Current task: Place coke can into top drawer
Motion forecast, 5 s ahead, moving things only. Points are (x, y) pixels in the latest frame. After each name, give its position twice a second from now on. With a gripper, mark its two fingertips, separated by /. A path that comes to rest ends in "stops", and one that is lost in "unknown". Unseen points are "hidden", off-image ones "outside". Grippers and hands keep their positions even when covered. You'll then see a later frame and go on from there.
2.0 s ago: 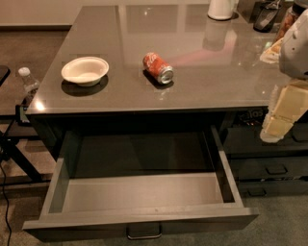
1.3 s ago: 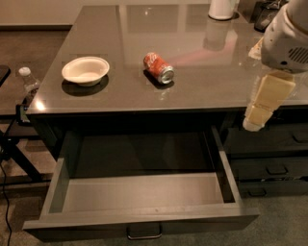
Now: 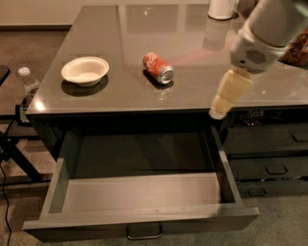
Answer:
robot gripper: (216, 115)/(232, 57) (197, 104)/(218, 52) (179, 92)/(203, 47) (166, 84)/(193, 43) (165, 82)/(193, 42) (154, 75)/(191, 49) (147, 71)/(187, 47) (146, 70)/(184, 47) (145, 71)/(183, 47) (145, 72)/(182, 49) (144, 74)/(181, 51)

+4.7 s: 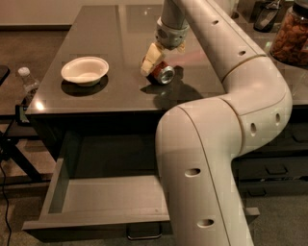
red coke can: (158, 68) (158, 68) (159, 67) (160, 66) (160, 66) (162, 66) (165, 67) (168, 69) (175, 80) (180, 90) (183, 95)
robot gripper: (144, 73)/(181, 50) (144, 74)/(180, 51) (148, 75)/(175, 55) (152, 75)/(170, 59) (153, 74)/(168, 60) (156, 76)/(171, 60) (158, 77)/(173, 61) (161, 79)/(176, 64) (167, 90)/(182, 74) (171, 101)/(187, 85) (174, 106)/(191, 90)

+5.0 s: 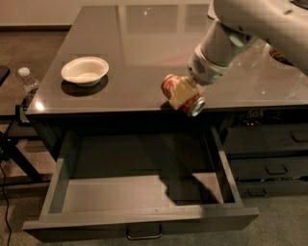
red coke can: (183, 95) (186, 108) (188, 120) (180, 142) (171, 153) (163, 160) (154, 166) (149, 170) (144, 173) (142, 174) (142, 176)
robot gripper: (174, 106)/(191, 90) (176, 119)/(193, 102) (178, 132)/(196, 115) (169, 153)/(187, 136) (161, 164)/(179, 148) (153, 170)/(170, 154) (145, 176)/(161, 160) (140, 180)/(156, 164) (135, 184)/(151, 167) (133, 184)/(148, 168) (134, 186)/(149, 170)

